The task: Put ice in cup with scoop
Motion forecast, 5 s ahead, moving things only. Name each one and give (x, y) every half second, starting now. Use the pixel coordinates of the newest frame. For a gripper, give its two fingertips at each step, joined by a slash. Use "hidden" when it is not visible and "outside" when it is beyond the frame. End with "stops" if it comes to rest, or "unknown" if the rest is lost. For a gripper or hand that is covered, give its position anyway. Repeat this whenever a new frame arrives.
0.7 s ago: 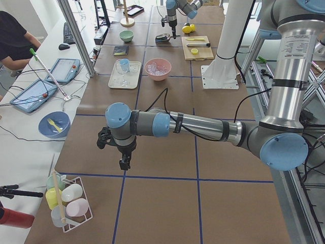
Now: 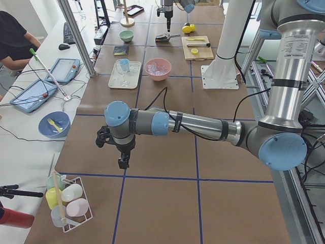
robot's left gripper: (127, 166)/(132, 148) (130, 169)/(135, 151) (139, 176)/(143, 158) stops
robot's right gripper: (169, 31)/(169, 25) (164, 19)/(163, 14) (164, 9)/(162, 5) (165, 5)/(164, 1) (166, 4)/(165, 1) (167, 3)/(166, 0) (167, 3)/(166, 0) (166, 3)/(166, 0) (165, 3)/(164, 0) stops

